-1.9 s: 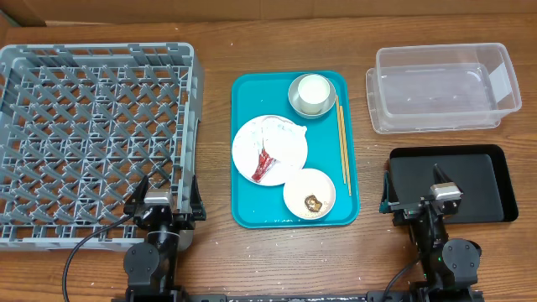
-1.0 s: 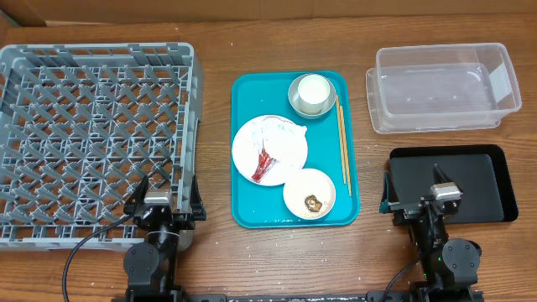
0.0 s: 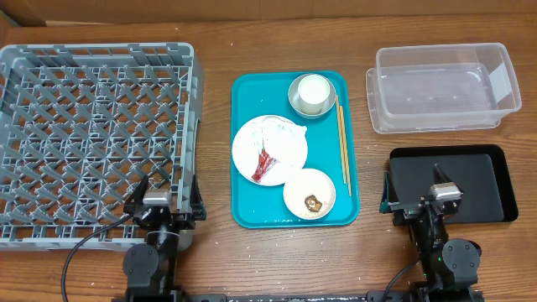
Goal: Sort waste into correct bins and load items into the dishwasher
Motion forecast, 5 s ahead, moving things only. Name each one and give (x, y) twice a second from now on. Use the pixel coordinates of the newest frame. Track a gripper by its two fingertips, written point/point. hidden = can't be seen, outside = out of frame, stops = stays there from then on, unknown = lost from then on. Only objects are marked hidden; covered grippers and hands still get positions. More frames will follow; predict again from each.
robot's left gripper: (149, 176)/(194, 176) (179, 166)/(216, 194) (171, 139)/(218, 153) (218, 128)/(260, 139) (233, 123)/(277, 130) (229, 122)/(271, 119) (89, 125)/(123, 91) (71, 133)/(101, 96) stops
robot's right gripper: (386, 173)/(432, 167) (386, 173)/(432, 167) (386, 173)/(432, 167) (386, 173)/(432, 167) (386, 173)/(433, 167) (386, 173)/(432, 167) (387, 171)/(433, 164) (380, 228)/(407, 179) (346, 127)/(380, 111) (246, 123)/(273, 114) (244, 138)/(264, 136)

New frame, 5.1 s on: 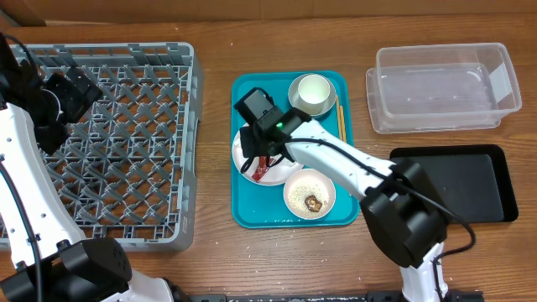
small crumpled white napkin: (260, 143) (260, 143) (236, 116) (274, 83) (435, 81) hidden (450, 101) (450, 101) (450, 101) hidden (450, 101)
large crumpled white napkin: hidden hidden (284, 141) (284, 141) (284, 141) (284, 141) (284, 141) (281, 126) (277, 107) hidden hidden
red wrapper: (263, 165) (264, 165) (270, 143) (265, 156) stops
robot's right gripper: (246, 144)/(263, 142) (263, 142)/(263, 142) (250, 104)/(250, 104) (307, 71)/(307, 71) (427, 23)/(454, 49) (325, 69)/(355, 80) (270, 125)/(305, 127) (273, 135)/(293, 137) (283, 137)/(283, 137) (329, 72)/(329, 72) (415, 25)/(450, 51)

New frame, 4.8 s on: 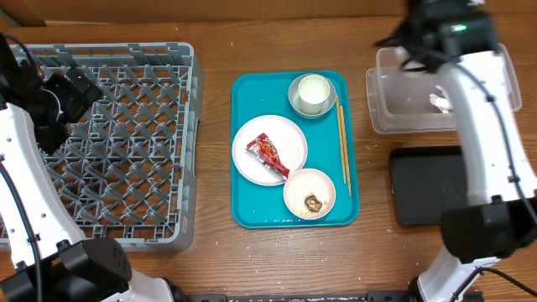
red wrapper: (268, 156) (268, 156) (268, 156) (270, 155) (290, 120) (415, 67) (415, 81) stops
robot's right gripper: (422, 39)/(426, 42) (360, 45)/(393, 63) (257, 140)/(295, 126) (263, 164)/(285, 156) (279, 123)/(279, 123) (423, 54)/(429, 60) (398, 50)/(427, 82) (428, 54)/(467, 90) (360, 106)/(403, 123) (264, 170)/(295, 171) (263, 198)/(289, 199)

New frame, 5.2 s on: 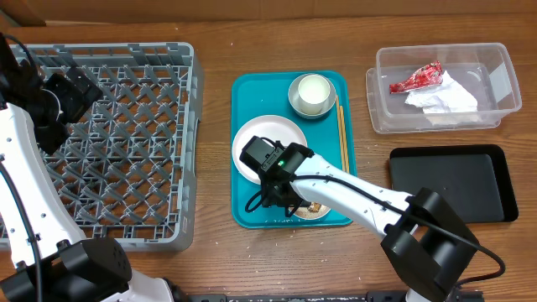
small pink bowl: (310, 194) (310, 194) (310, 194) (309, 200) (328, 190) (411, 158) (453, 157) (433, 162) (457, 152) (450, 153) (446, 151)
brown food scrap: (313, 203) (313, 203) (313, 203) (311, 210) (331, 202) (407, 168) (453, 165) (438, 174) (464, 180) (467, 189) (467, 189)
white rice: (308, 197) (308, 197) (308, 197) (307, 203) (326, 195) (408, 161) (452, 159) (440, 170) (459, 177) (446, 187) (446, 184)
robot's right gripper: (272, 199)/(295, 198) (282, 202)/(291, 201) (279, 207)/(288, 205) (284, 206)/(284, 206) (306, 188)/(306, 188) (389, 145)/(389, 145) (443, 136)/(443, 136) (437, 144)/(437, 144) (470, 138)/(470, 138) (465, 142)/(465, 142) (467, 136)/(467, 136)

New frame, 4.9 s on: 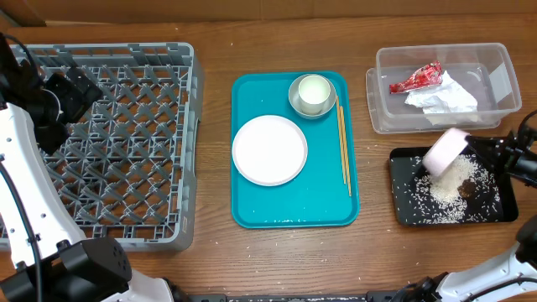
small pink bowl: (446, 152) (446, 148) (448, 148) (451, 146) (453, 146) (453, 150) (431, 153) (386, 159) (334, 171) (283, 182) (291, 188)
robot's right gripper: (465, 139)/(465, 139) (468, 134)/(468, 134) (471, 132)/(471, 132) (475, 131)/(475, 131) (479, 130)/(479, 130) (475, 136)/(475, 136) (454, 139)/(454, 139) (339, 152)/(339, 152) (266, 179)/(266, 179) (256, 180)/(256, 180) (269, 191)/(269, 191)

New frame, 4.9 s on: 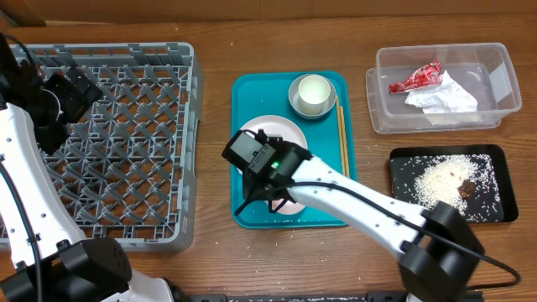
small pink bowl: (287, 188) (309, 190) (311, 195) stops
robot's left gripper: (70, 133)/(101, 96) (70, 133)/(101, 96) (70, 133)/(101, 96) (70, 133)/(101, 96) (70, 133)/(101, 96) (70, 133)/(101, 96) (125, 123)/(147, 83) (237, 123)/(281, 117) (275, 136)/(302, 134) (299, 152)/(320, 151) (306, 152)/(310, 152)
robot's right gripper: (262, 187)/(262, 187) (286, 189)/(286, 189) (284, 194)/(299, 193) (287, 176)/(326, 177) (383, 95)/(430, 113) (418, 85)/(463, 109) stops

